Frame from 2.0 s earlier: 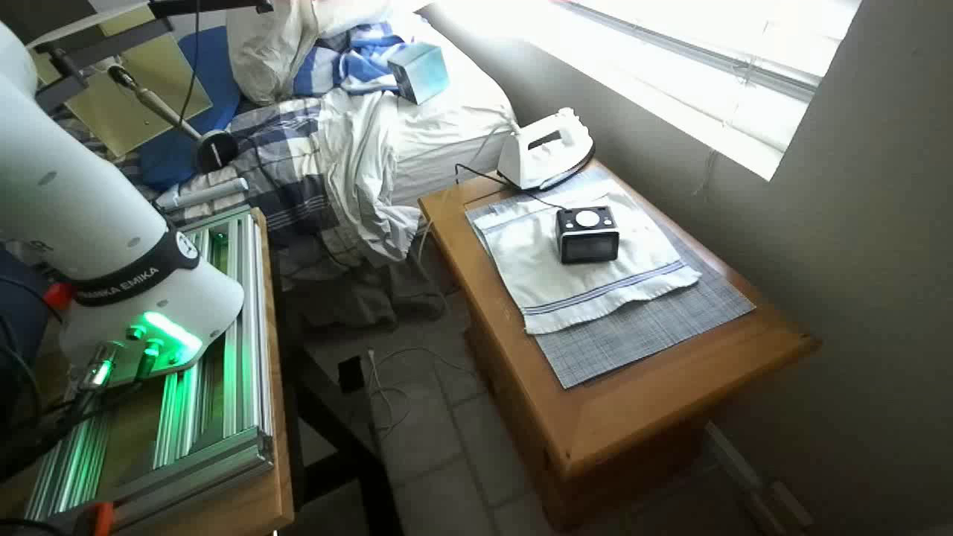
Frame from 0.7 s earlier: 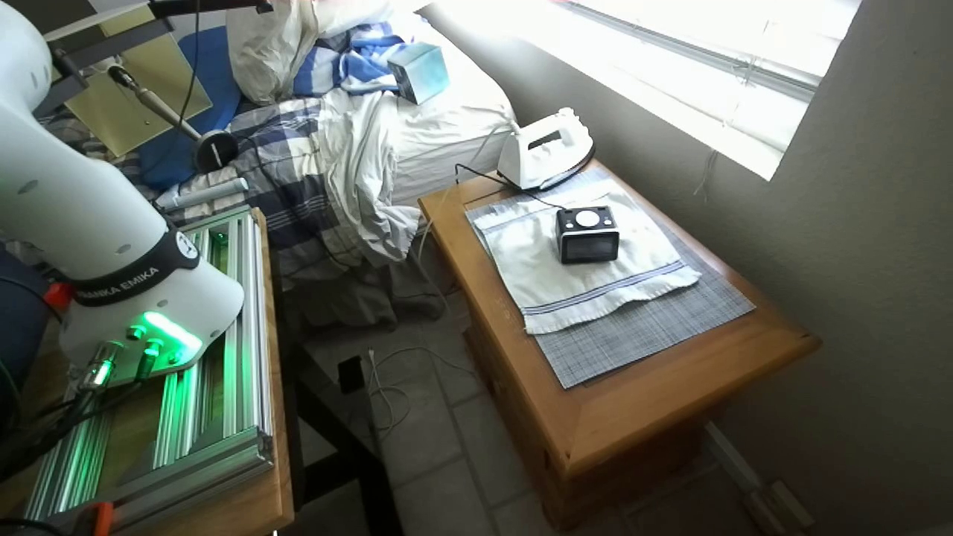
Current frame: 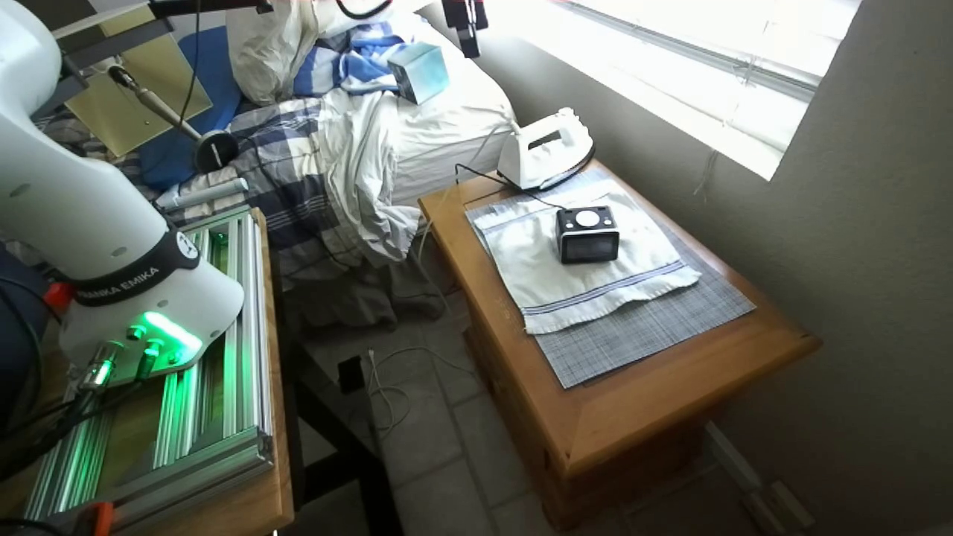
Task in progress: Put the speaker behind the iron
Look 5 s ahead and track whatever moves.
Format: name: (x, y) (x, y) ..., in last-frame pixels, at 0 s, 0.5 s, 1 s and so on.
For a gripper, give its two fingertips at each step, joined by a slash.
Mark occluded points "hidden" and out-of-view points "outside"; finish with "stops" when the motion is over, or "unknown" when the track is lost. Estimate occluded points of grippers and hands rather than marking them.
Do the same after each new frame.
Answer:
gripper: (473, 56)/(483, 30) (526, 103)/(532, 72) (526, 102)/(532, 71) (526, 102)/(532, 71) (545, 134)/(546, 106) (564, 177)/(562, 151) (576, 210)/(572, 184) (579, 214)/(574, 187) (578, 223)/(573, 196) (577, 234)/(572, 206) (584, 237)/(579, 208)

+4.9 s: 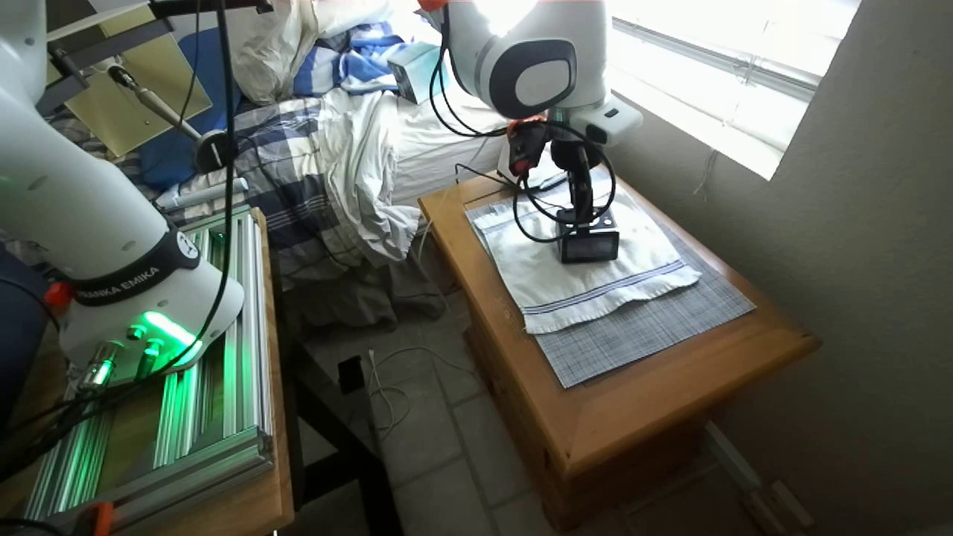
small black speaker: (587, 235) (587, 235) (587, 235) (590, 234) (589, 230) (580, 221) (545, 210) (510, 200) (483, 188) (456, 168) (444, 136)
gripper: (583, 235)/(578, 206) (586, 243)/(581, 214) (589, 253)/(584, 225) (592, 251)/(587, 226) (593, 246)/(587, 222) (582, 237)/(577, 213) (547, 227)/(545, 202) (510, 217)/(515, 193) (483, 204)/(490, 178) (457, 185)/(465, 158) (448, 129)/(441, 108)

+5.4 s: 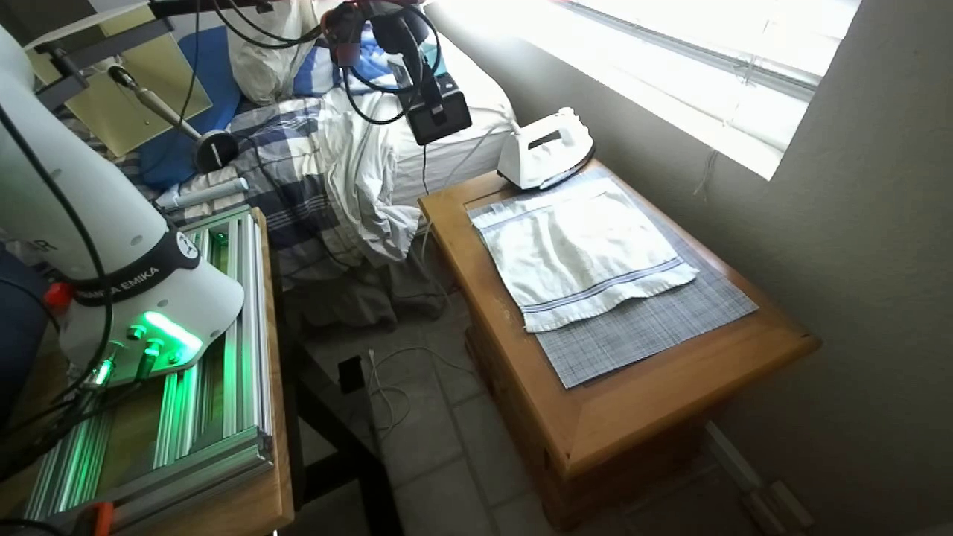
small black speaker: (435, 110) (432, 113) (430, 118) (436, 141) (446, 163) (459, 177) (464, 183) stops
gripper: (443, 123)/(433, 103) (431, 121)/(421, 103) (438, 130)/(429, 112) (441, 156)/(434, 138) (451, 176)/(448, 160) (461, 190)/(459, 174) (469, 194)/(465, 178) (473, 193)/(465, 176) (475, 188)/(465, 171) (458, 168)/(448, 154) (442, 132)/(432, 120)

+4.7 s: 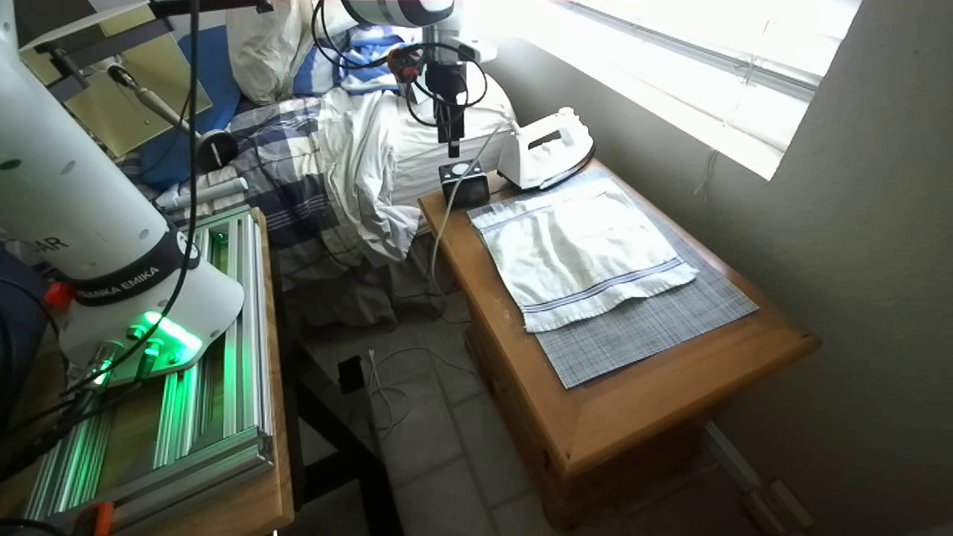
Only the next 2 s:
gripper: (454, 157)/(444, 144) (440, 115)/(427, 105) (430, 56)/(405, 53) (400, 28)/(368, 22) (399, 29)/(366, 23)

